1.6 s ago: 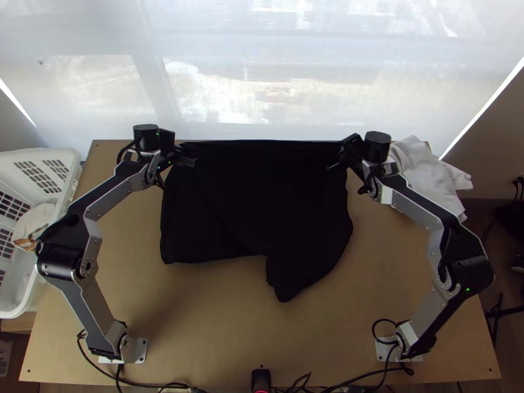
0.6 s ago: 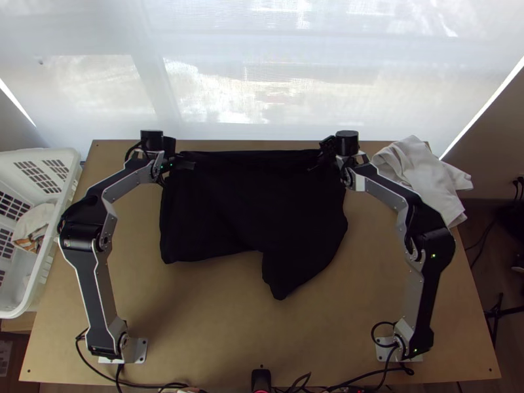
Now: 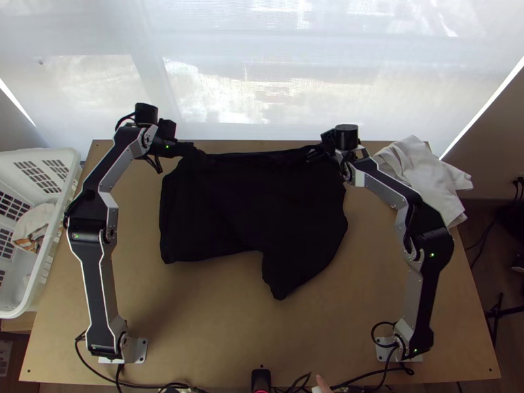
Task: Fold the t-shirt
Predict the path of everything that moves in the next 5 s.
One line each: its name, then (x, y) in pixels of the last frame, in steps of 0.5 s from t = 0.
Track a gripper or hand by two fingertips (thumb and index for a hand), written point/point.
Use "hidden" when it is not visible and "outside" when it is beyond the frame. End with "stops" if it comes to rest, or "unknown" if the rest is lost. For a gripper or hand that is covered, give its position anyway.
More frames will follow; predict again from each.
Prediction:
human hand: (317, 392)/(318, 376) (319, 392)/(320, 380) (321, 392)/(323, 384) (323, 392)/(325, 386) outside outside (314, 390)/(314, 372) (317, 390)/(318, 376) (323, 392)/(326, 383) outside outside
robot's left gripper: (187, 153)/(201, 154) (188, 150)/(202, 152) (188, 167)/(201, 170) (182, 161)/(195, 166) (187, 164)/(191, 166) (188, 155)/(188, 155) (188, 142)/(188, 143) stops
robot's right gripper: (310, 147)/(333, 135) (313, 144)/(338, 133) (317, 146)/(342, 136) (319, 150)/(345, 139) (320, 150)/(346, 139) (321, 148)/(347, 138) (321, 143)/(346, 133) (311, 150)/(333, 138) (312, 152)/(331, 142) (324, 148)/(325, 147) (328, 134)/(329, 133)

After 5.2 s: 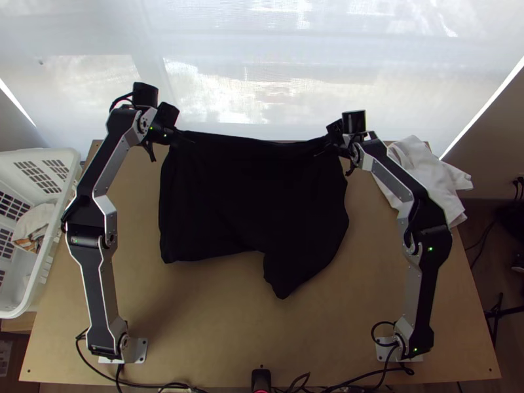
human hand: outside (319, 392)/(319, 381) outside (312, 392)/(310, 381) (309, 392)/(306, 381) (305, 392)/(301, 381) outside outside outside outside outside
robot's left gripper: (186, 140)/(186, 140) (184, 142)/(184, 142) (183, 143)/(183, 143) (183, 145)/(183, 145) (183, 144)/(183, 144) (182, 144)/(182, 144) (183, 145)/(183, 145) (183, 142)/(183, 142) (181, 138)/(181, 138) (178, 141)/(178, 141) (177, 145)/(177, 145)
robot's right gripper: (327, 139)/(328, 139) (320, 156)/(340, 146) (312, 158)/(334, 143) (314, 162)/(332, 142) (308, 159)/(324, 138) (299, 164)/(313, 142) (299, 149)/(302, 145) (302, 138)/(302, 138) (310, 128)/(310, 128) (313, 129)/(313, 129) (311, 141)/(311, 141)

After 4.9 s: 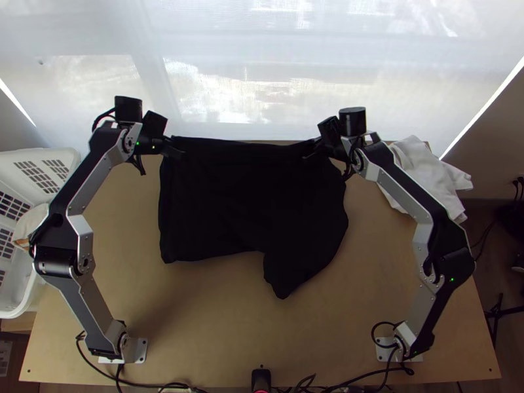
black t-shirt: (255, 205) (255, 209) (256, 213) stops
robot's left gripper: (177, 144)/(177, 145) (176, 153)/(177, 153) (180, 167)/(180, 167) (185, 186)/(185, 187) (182, 193)/(188, 196) (172, 187)/(190, 196) (158, 225)/(177, 233) (147, 246)/(168, 252) (154, 253)/(174, 259) (165, 250)/(179, 254) (173, 242)/(173, 242)
robot's right gripper: (311, 138)/(311, 138) (313, 151)/(313, 151) (310, 172)/(310, 172) (308, 191)/(308, 191) (304, 200)/(312, 194) (304, 189)/(326, 176) (320, 187)/(345, 174) (329, 192)/(356, 179) (333, 199)/(360, 185) (334, 204)/(361, 190) (326, 223)/(351, 206)

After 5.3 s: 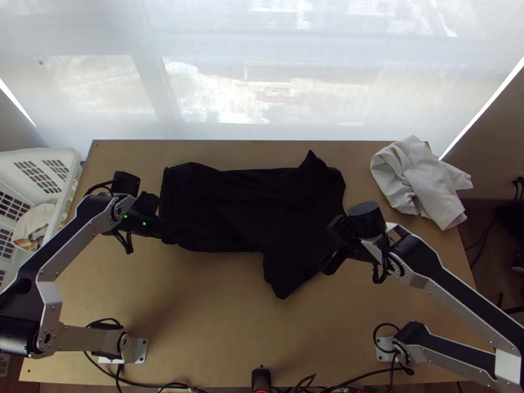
black t-shirt: (260, 216) (260, 216) (259, 216) (258, 214) (256, 211) (255, 206) (254, 200) (257, 195) (259, 192) stops
robot's left gripper: (173, 235)/(173, 235) (171, 233)/(171, 233) (166, 235)/(166, 235) (165, 235)/(165, 235) (164, 236)/(164, 236) (154, 233)/(154, 233) (151, 216)/(151, 216) (151, 194)/(151, 194) (154, 178)/(154, 178) (160, 174)/(160, 174) (166, 175)/(166, 175)
robot's right gripper: (310, 251)/(330, 228) (288, 299)/(296, 266) (282, 311)/(284, 279) (284, 282)/(285, 279) (295, 247)/(295, 247) (312, 215)/(312, 215) (320, 193)/(320, 193) (318, 171)/(318, 171) (318, 154)/(318, 154) (316, 153)/(316, 153) (313, 159)/(313, 159)

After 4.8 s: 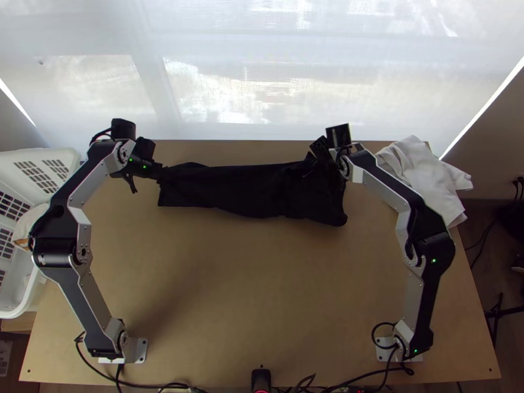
black t-shirt: (258, 190) (258, 190) (258, 190) (258, 190) (258, 190) (258, 190) (259, 189) (258, 186) (261, 182) (269, 179) (279, 180)
robot's left gripper: (164, 175)/(164, 175) (169, 175)/(169, 175) (156, 173)/(176, 176) (151, 180)/(172, 181) (157, 184)/(177, 184) (162, 187)/(182, 187) (175, 189)/(179, 189) (178, 171)/(179, 171) (193, 151)/(193, 151) (214, 142)/(215, 142) (237, 144)/(238, 144)
robot's right gripper: (314, 158)/(314, 158) (312, 161)/(313, 161) (302, 156)/(324, 141) (296, 148)/(320, 131) (288, 152)/(313, 133) (282, 171)/(304, 152) (283, 190)/(302, 171) (283, 200)/(302, 182) (285, 208)/(302, 191) (288, 195)/(308, 178) (316, 167)/(342, 150)

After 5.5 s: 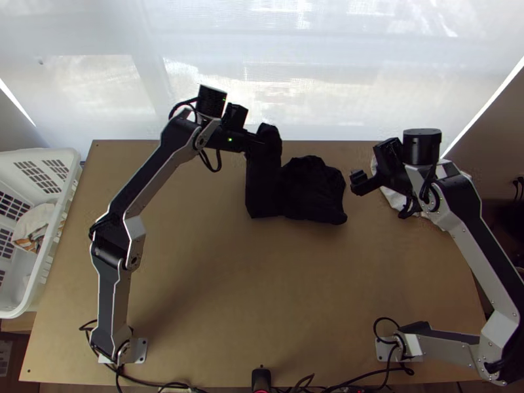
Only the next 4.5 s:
black t-shirt: (293, 183) (297, 186) (300, 189) stops
robot's left gripper: (273, 149)/(273, 149) (305, 162)/(305, 163) (324, 178)/(324, 178) (314, 170)/(331, 176) (249, 157)/(267, 163) (224, 170)/(244, 176) (230, 173)/(250, 180) (232, 174)/(252, 181) (221, 171)/(242, 178) (216, 172)/(237, 180)
robot's right gripper: (348, 170)/(378, 154) (356, 182)/(387, 166) (357, 190)/(388, 174) (356, 191)/(386, 175) (317, 186)/(343, 168) (286, 196)/(307, 180) (290, 212)/(310, 198) (297, 188)/(320, 173) (295, 219)/(313, 195) (289, 240)/(302, 214)

